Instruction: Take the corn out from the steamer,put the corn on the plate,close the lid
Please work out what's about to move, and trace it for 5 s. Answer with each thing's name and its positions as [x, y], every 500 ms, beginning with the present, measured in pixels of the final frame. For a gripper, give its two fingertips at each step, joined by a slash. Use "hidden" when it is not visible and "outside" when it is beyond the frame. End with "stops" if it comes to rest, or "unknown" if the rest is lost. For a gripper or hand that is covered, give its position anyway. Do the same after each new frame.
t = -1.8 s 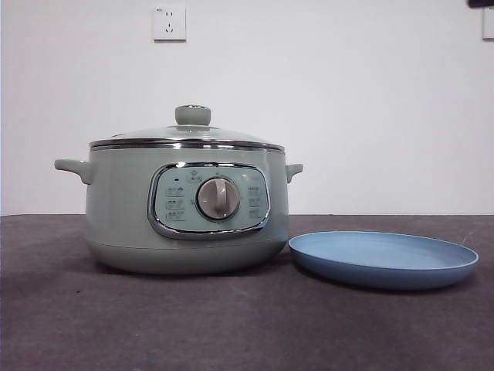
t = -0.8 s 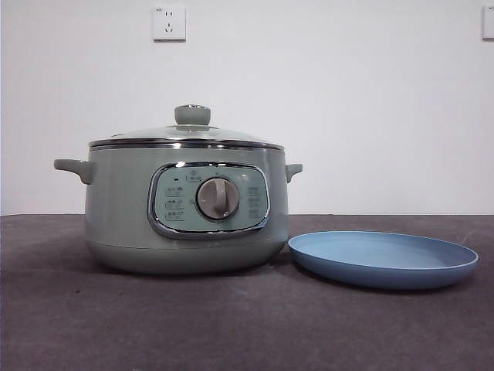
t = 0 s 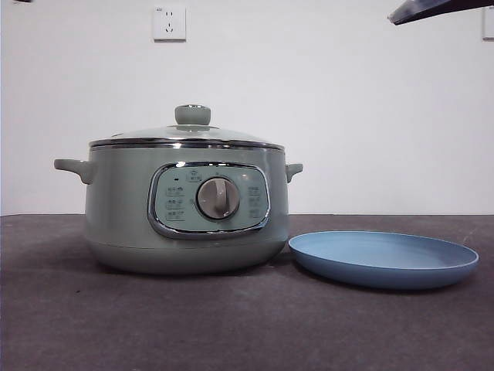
glass lid with knob: [188, 133] [188, 133] [188, 133] [188, 133] [189, 133] [189, 123] [169, 61] [134, 5] hidden hidden hidden
left gripper: outside [122, 49]/[167, 10] [169, 103]/[216, 90] [177, 126]/[227, 123] [187, 124]/[217, 123] [185, 113]/[216, 112] [181, 79]/[217, 76] outside outside outside outside
right gripper: [378, 0]/[390, 20] [381, 0]/[393, 24] [384, 0]/[396, 27] [387, 0]/[400, 31] [389, 0]/[402, 32] [392, 0]/[407, 36] [372, 0]/[393, 35] [294, 13]/[335, 54] [204, 65]/[262, 107] [144, 144]/[207, 158] [154, 193]/[204, 200]

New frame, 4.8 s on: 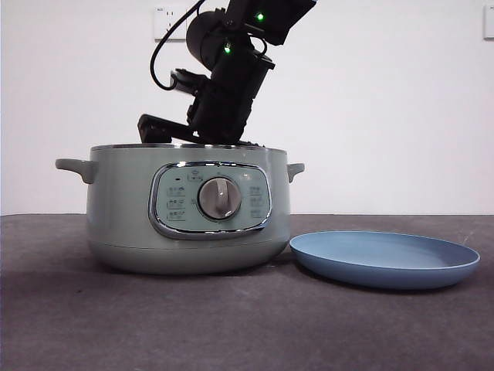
glass lid with knob: hidden hidden hidden hidden hidden hidden [94, 4] [175, 81] [187, 119] [189, 131] [189, 132]
yellow corn cob: hidden hidden [311, 33] [375, 172] [387, 233] [387, 249] stops
left gripper: outside outside outside outside outside outside outside [168, 65]/[205, 62] [183, 107]/[217, 105] [187, 123]/[219, 121] [185, 124]/[219, 123]
right gripper: [148, 189]/[212, 199] [166, 194]/[194, 197] [281, 35]/[313, 23] [340, 171]/[369, 163] [352, 225]/[380, 219] [352, 243]/[379, 237] [355, 129]/[421, 143] outside outside outside outside

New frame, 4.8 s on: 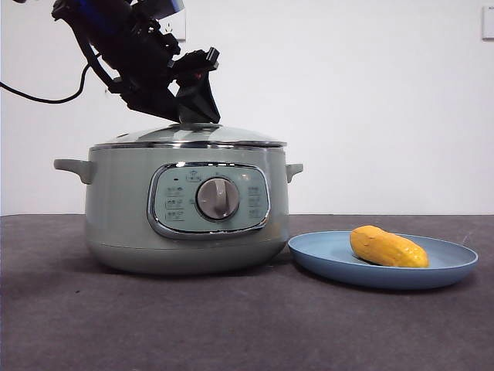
left gripper: [187, 123]/[218, 121] [182, 125]/[220, 124] [168, 110]/[214, 105] [130, 47]/[184, 23] outside outside outside outside outside outside outside

